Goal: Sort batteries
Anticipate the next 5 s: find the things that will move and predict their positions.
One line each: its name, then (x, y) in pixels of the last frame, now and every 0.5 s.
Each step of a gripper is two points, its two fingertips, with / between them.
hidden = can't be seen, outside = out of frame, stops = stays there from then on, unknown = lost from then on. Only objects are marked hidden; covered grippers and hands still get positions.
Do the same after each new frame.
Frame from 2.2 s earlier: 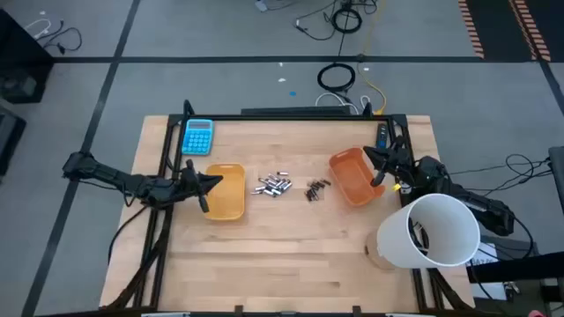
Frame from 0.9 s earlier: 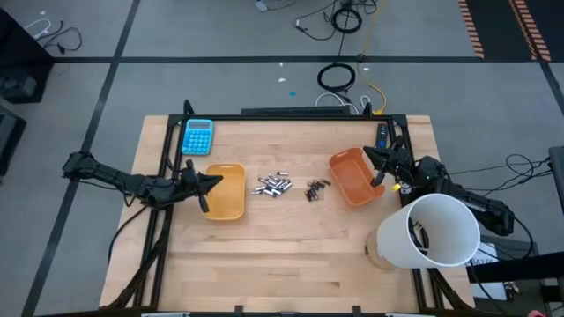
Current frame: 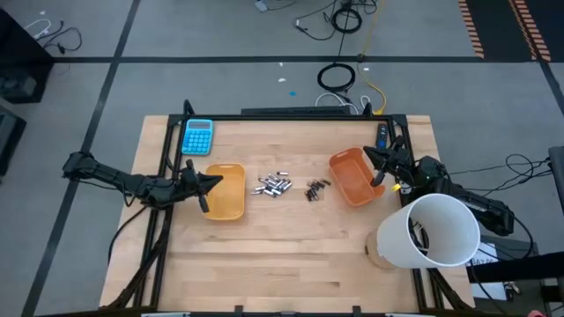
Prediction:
robot's left gripper: (223, 178)/(223, 178) (223, 178)/(223, 178) (223, 177)/(223, 178) (222, 174)/(222, 174) (218, 162)/(221, 167) (220, 164)/(222, 169) (227, 157)/(231, 162) (232, 158)/(235, 164) (234, 154)/(237, 160) (238, 160)/(241, 166) (239, 158)/(242, 164)
robot's right gripper: (363, 147)/(363, 147) (363, 147)/(363, 147) (363, 147)/(363, 147) (353, 160)/(354, 158) (348, 160)/(350, 152) (338, 165)/(340, 155) (303, 163)/(304, 152) (296, 165)/(296, 155) (293, 163)/(294, 154) (306, 180)/(306, 169) (304, 184)/(303, 174)

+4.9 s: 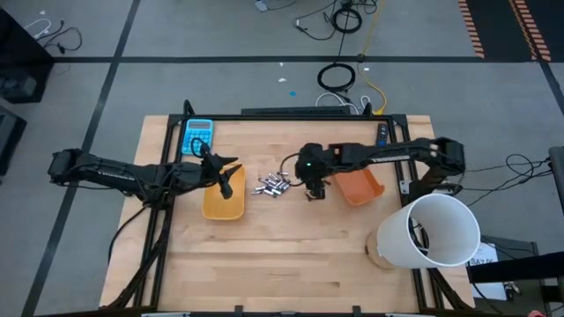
robot's right gripper: (301, 182)/(301, 171) (304, 199)/(302, 189) (308, 203)/(302, 189) (311, 202)/(304, 190) (311, 204)/(305, 192) (311, 205)/(305, 192) (310, 202)/(305, 192) stops

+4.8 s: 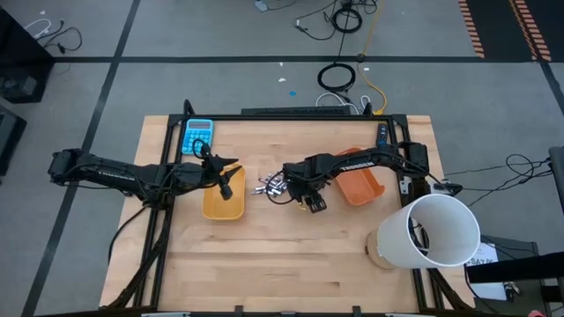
robot's right gripper: (306, 201)/(302, 188) (308, 202)/(305, 188) (307, 204)/(302, 190) (305, 204)/(300, 190) (306, 204)/(301, 189) (306, 203)/(301, 188) (306, 203)/(301, 188) (308, 201)/(304, 192) (307, 200)/(304, 192) (306, 195)/(302, 187) (320, 176)/(317, 167)

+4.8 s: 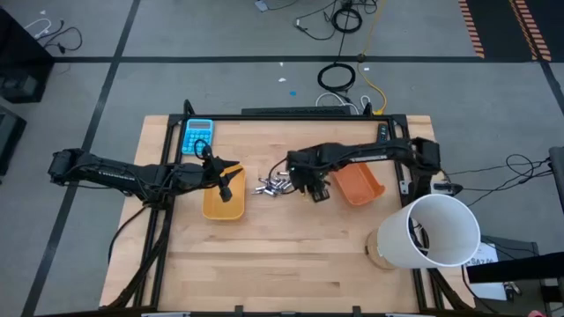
dark battery: hidden hidden hidden (350, 170) (354, 177) hidden hidden hidden hidden (359, 178) (359, 178)
robot's right gripper: (308, 186)/(305, 177) (341, 168)/(341, 159) (339, 171)/(340, 153) (316, 178)/(313, 159) (317, 197)/(310, 180) (317, 202)/(309, 187) (317, 205)/(309, 189) (317, 205)/(310, 190) (316, 201)/(311, 191) (314, 196)/(313, 195) (315, 188)/(315, 188)

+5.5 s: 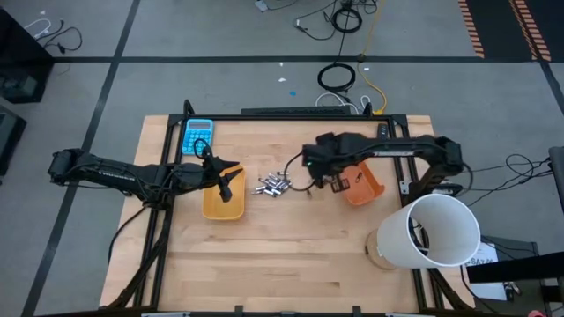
dark battery: (308, 192) (308, 192) (308, 192) (308, 192) hidden hidden hidden hidden hidden hidden (347, 172)
robot's left gripper: (240, 163)/(243, 169) (241, 165)/(244, 171) (241, 166)/(243, 172) (242, 166)/(244, 172) (242, 167)/(244, 173) (241, 167)/(244, 173) (241, 167)/(244, 173) (241, 167)/(244, 174) (241, 168)/(244, 174) (246, 170)/(249, 176) (251, 170)/(253, 177)
robot's right gripper: (328, 166)/(328, 165) (349, 168)/(349, 164) (340, 171)/(341, 160) (313, 188)/(311, 176) (308, 201)/(308, 191) (306, 195)/(308, 186) (307, 194)/(307, 193) (314, 172)/(314, 172) (343, 165)/(345, 159) (301, 175)/(302, 168) (309, 186)/(309, 178)

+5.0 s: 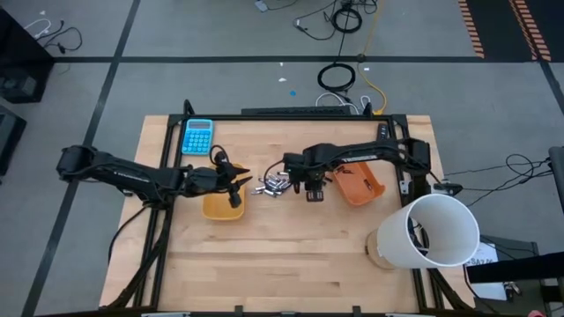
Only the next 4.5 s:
robot's left gripper: (251, 170)/(253, 177) (254, 172)/(256, 178) (254, 173)/(256, 179) (259, 175)/(260, 182) (271, 177)/(273, 184) (274, 185)/(276, 190) (267, 196)/(268, 202) stops
robot's right gripper: (309, 186)/(309, 178) (309, 183)/(308, 176) (300, 180)/(300, 173) (294, 156)/(295, 150) (311, 145)/(313, 140) (321, 153)/(322, 151) (332, 157)/(333, 156) stops

